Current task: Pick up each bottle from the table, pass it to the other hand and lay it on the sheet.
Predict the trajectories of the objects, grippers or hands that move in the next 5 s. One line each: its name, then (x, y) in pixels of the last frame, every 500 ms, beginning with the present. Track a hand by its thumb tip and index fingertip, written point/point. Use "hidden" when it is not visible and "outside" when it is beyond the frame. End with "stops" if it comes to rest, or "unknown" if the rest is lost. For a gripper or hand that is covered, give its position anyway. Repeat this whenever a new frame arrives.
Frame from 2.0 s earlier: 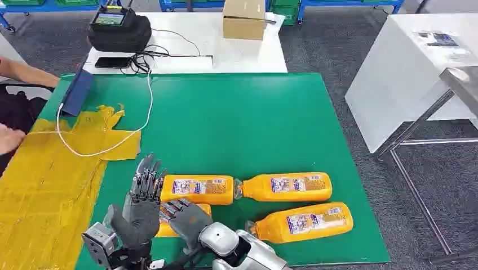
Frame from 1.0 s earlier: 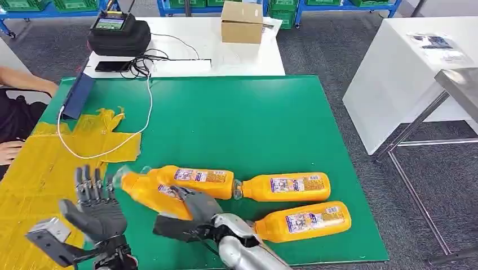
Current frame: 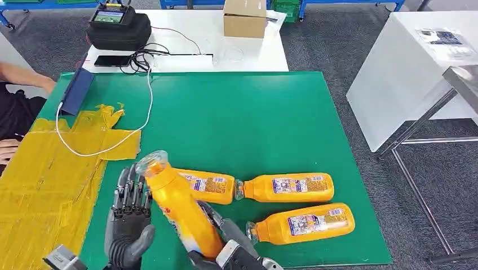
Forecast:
orange detergent bottle: (181, 209) (164, 216) (165, 219) (166, 222) (144, 206) (118, 186) (91, 166) (104, 166) (112, 167) (116, 170) (112, 169)
orange detergent bottle: (189, 184) (189, 184) (189, 184) (189, 184) (189, 184) (189, 184) (189, 184) (191, 183) (186, 184) (178, 187) (175, 187)
left robot hand: (150, 227)/(124, 170) (176, 239)/(159, 171) (181, 242)/(161, 179) (185, 245)/(164, 188) (163, 225)/(146, 176) (135, 200)/(123, 159) (107, 175)/(101, 142) (119, 170)/(120, 138) (123, 165)/(128, 136) (120, 160)/(128, 135) (121, 154)/(132, 130)
right robot hand: (190, 255)/(198, 202) (181, 263)/(179, 206) (183, 264)/(179, 204) (184, 265)/(178, 202) (197, 244)/(192, 184) (214, 217)/(211, 161) (232, 191)/(229, 138) (232, 193)/(236, 155) (218, 189)/(221, 156) (196, 182)/(192, 145) (176, 185)/(170, 149)
person's right hand: (18, 141)/(19, 148) (18, 141)/(19, 148) (18, 141)/(19, 149) (18, 142)/(19, 149) (18, 141)/(20, 149) (18, 141)/(20, 148) (19, 140)/(20, 148) (21, 140)/(23, 147) (36, 148)/(33, 162) (58, 163)/(48, 188) (69, 169)/(59, 193)

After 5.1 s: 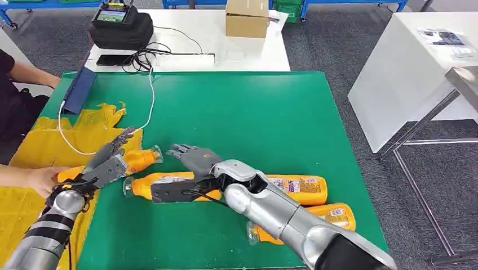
orange detergent bottle: (110, 169) (51, 168) (29, 168) hidden hidden hidden (119, 53) (122, 49) stops
orange detergent bottle: (175, 187) (175, 187) (176, 189) (182, 157) (190, 116) (160, 142) (135, 164) (138, 168) (131, 164) (107, 162) (100, 175)
left robot hand: (122, 153)/(134, 129) (127, 154)/(139, 133) (113, 138)/(134, 119) (91, 142)/(111, 114) (68, 152)/(84, 113) (104, 167)/(106, 117) (133, 179)/(124, 124) (143, 179)/(132, 135) (145, 172)/(128, 135) (131, 170)/(111, 136) (128, 185)/(111, 150)
right robot hand: (172, 186)/(167, 152) (175, 204)/(172, 172) (176, 207)/(175, 177) (183, 184)/(189, 148) (191, 155)/(207, 111) (171, 178)/(176, 137) (155, 198)/(151, 158) (154, 202)/(153, 158) (164, 208)/(167, 154) (198, 221)/(198, 160) (250, 236)/(245, 188)
person's right hand: (70, 169)/(61, 191) outside outside outside outside outside (115, 35)/(126, 44) (78, 43)/(90, 54) (17, 90)/(24, 99) (18, 138)/(18, 144) (11, 136)/(11, 142)

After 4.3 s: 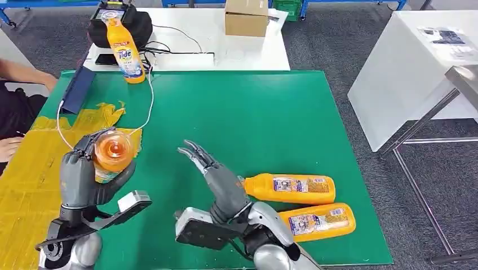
orange detergent bottle: (123, 49) (124, 50) (125, 51) (125, 52) (125, 52) (124, 52) (123, 53) (122, 59) (119, 63) (121, 57) (124, 52)
orange detergent bottle: (111, 157) (103, 170) (95, 183) (84, 191) (60, 183) (35, 174) (17, 163) (9, 147) (21, 107) (107, 71) (117, 65)
orange detergent bottle: (303, 224) (303, 224) (303, 224) (303, 223) (303, 220) (302, 217) (301, 218) (299, 224) (297, 227) (261, 207) (256, 182)
left robot hand: (132, 164)/(111, 131) (129, 179)/(111, 144) (126, 194)/(111, 158) (122, 206)/(111, 167) (113, 202)/(112, 162) (104, 199)/(112, 156) (107, 193)/(116, 149) (127, 183)/(123, 138) (142, 172)/(128, 125) (124, 201)/(127, 151) (136, 223)/(142, 162)
right robot hand: (178, 215)/(179, 149) (230, 230)/(226, 177) (281, 245)/(274, 204) (322, 256)/(312, 224) (319, 251)/(313, 215) (316, 246)/(314, 207) (312, 244)/(312, 204) (308, 247)/(306, 209) (305, 248)/(301, 212) (263, 237)/(274, 206) (251, 214)/(276, 190)
person's right hand: (21, 138)/(20, 145) (14, 137)/(14, 143) (7, 136)/(7, 141) (1, 135)/(2, 139) outside outside outside outside outside (100, 52)/(112, 59) (105, 56)/(114, 64)
person's left hand: (56, 81)/(53, 91) (57, 82)/(54, 92) (59, 83)/(56, 93) (60, 84)/(57, 94) (60, 83)/(57, 93) (60, 83)/(57, 92) (58, 84)/(55, 94) (55, 89)/(51, 99) (49, 94)/(45, 103) outside outside

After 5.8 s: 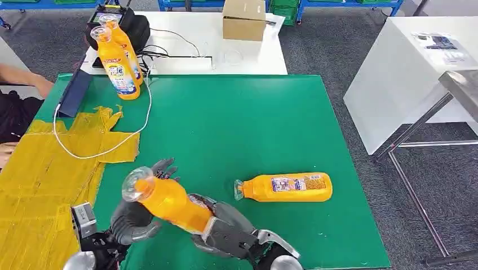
orange detergent bottle: (172, 203) (159, 206) (164, 207) (162, 206) (125, 186) (95, 186) (77, 174) (66, 169) (53, 167) (29, 164) (31, 165)
orange detergent bottle: (285, 187) (285, 187) (285, 187) (285, 187) (285, 187) (285, 187) (285, 187) (285, 185) (285, 183) (287, 181) (291, 169)
left robot hand: (158, 226)/(171, 160) (172, 229)/(179, 160) (176, 229)/(173, 183) (178, 226)/(173, 186) (142, 204)/(147, 172) (114, 200)/(118, 169) (101, 190)/(99, 153) (99, 189)/(96, 150) (98, 190)/(96, 150) (101, 190)/(99, 150) (116, 190)/(117, 151)
right robot hand: (193, 236)/(190, 195) (187, 236)/(178, 196) (185, 236)/(184, 200) (193, 239)/(192, 186) (229, 212)/(233, 156) (275, 210)/(273, 167) (297, 218)/(296, 184) (298, 216)/(299, 180) (293, 211)/(297, 171) (288, 203)/(295, 162) (293, 190)/(306, 160)
person's right hand: (16, 143)/(16, 149) (14, 148)/(11, 154) (13, 149)/(9, 155) (12, 148)/(8, 159) (15, 148)/(9, 159) (11, 154)/(8, 161) outside outside (30, 157)/(22, 171) (21, 150)/(12, 163) (50, 154)/(42, 171)
person's left hand: (52, 87)/(47, 98) (52, 87)/(47, 98) (52, 87)/(47, 98) (52, 87)/(47, 98) (54, 85)/(49, 96) (54, 85)/(50, 96) (56, 86)/(52, 96) (57, 86)/(53, 96) (57, 85)/(54, 96) (59, 86)/(55, 97) (61, 88)/(57, 98)

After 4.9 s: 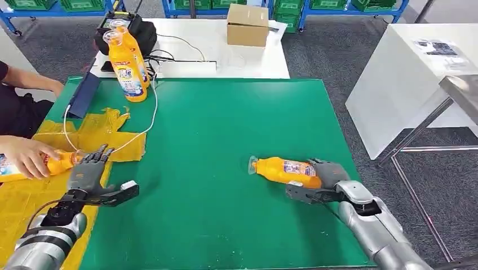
orange detergent bottle: (31, 165) hidden hidden hidden (110, 77) stops
orange detergent bottle: (294, 172) (283, 157) (246, 162) (204, 173) (183, 179) (195, 178) (190, 188) (181, 202) (171, 215) (170, 220) (164, 218)
left robot hand: (114, 188)/(113, 149) (127, 200)/(135, 160) (144, 218)/(154, 173) (162, 237)/(171, 188) (173, 249)/(182, 195) (176, 252)/(183, 191) (177, 250)/(186, 189) (179, 246)/(189, 188) (180, 242)/(193, 187) (182, 244)/(187, 192) (177, 240)/(175, 193)
right robot hand: (294, 190)/(307, 161) (292, 188)/(302, 157) (258, 198)/(267, 162) (215, 210)/(224, 170) (192, 219)/(204, 176) (199, 221)/(218, 177) (196, 232)/(214, 187) (192, 245)/(206, 200) (187, 258)/(197, 212) (189, 258)/(195, 207) (194, 253)/(196, 196)
person's right hand: (59, 157)/(49, 175) (16, 144)/(11, 155) (40, 116)/(42, 125) (80, 83)/(89, 92) (84, 80)/(94, 89) (35, 121)/(35, 129) (24, 133)/(21, 141) (22, 137)/(18, 146) (20, 142)/(15, 150) stops
person's left hand: (63, 88)/(59, 98) (55, 87)/(51, 98) (55, 85)/(51, 95) (56, 82)/(53, 91) (56, 80)/(53, 89) (55, 82)/(52, 93) (53, 85)/(47, 97) (50, 88)/(42, 103) (47, 92)/(37, 108) (48, 91)/(39, 106) (49, 90)/(42, 103)

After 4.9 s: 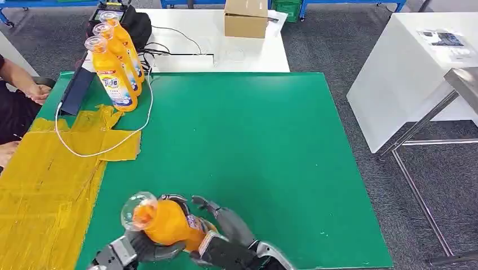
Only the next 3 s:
orange detergent bottle: (171, 223) (134, 200) (96, 177) (75, 165) (79, 171) (82, 176) (72, 173)
left robot hand: (184, 245)/(181, 198) (150, 220)/(150, 177) (117, 194)/(119, 156) (100, 178)/(100, 141) (106, 177)/(98, 137) (112, 175)/(97, 133) (79, 172)/(96, 107)
right robot hand: (192, 255)/(193, 198) (200, 245)/(204, 185) (207, 236)/(214, 172) (212, 231)/(220, 165) (211, 234)/(219, 167) (210, 237)/(218, 169) (254, 212)/(251, 137)
person's right hand: (19, 142)/(15, 151) (19, 143)/(14, 152) (18, 143)/(13, 152) (15, 141)/(12, 150) (9, 136)/(9, 144) (4, 131)/(6, 139) (43, 156)/(37, 166)
person's left hand: (49, 90)/(42, 103) (49, 91)/(40, 105) (48, 93)/(39, 106) (47, 94)/(37, 108) (46, 96)/(35, 110) stops

